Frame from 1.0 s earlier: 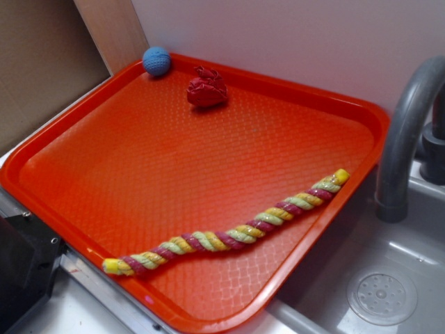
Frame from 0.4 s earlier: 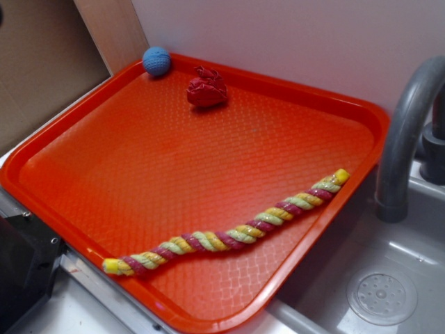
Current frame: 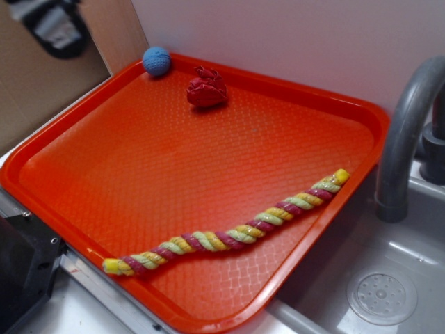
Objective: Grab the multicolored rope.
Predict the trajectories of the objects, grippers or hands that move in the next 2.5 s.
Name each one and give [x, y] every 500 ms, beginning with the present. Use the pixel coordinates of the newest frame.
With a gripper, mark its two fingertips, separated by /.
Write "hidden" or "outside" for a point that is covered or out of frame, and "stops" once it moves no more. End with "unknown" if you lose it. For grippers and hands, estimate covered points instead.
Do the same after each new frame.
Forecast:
black robot gripper: [70, 52]/[50, 3] [150, 153]/[136, 89] [194, 244]/[187, 172] [213, 286]/[215, 216] [225, 277]/[227, 223] [219, 260]/[221, 234]

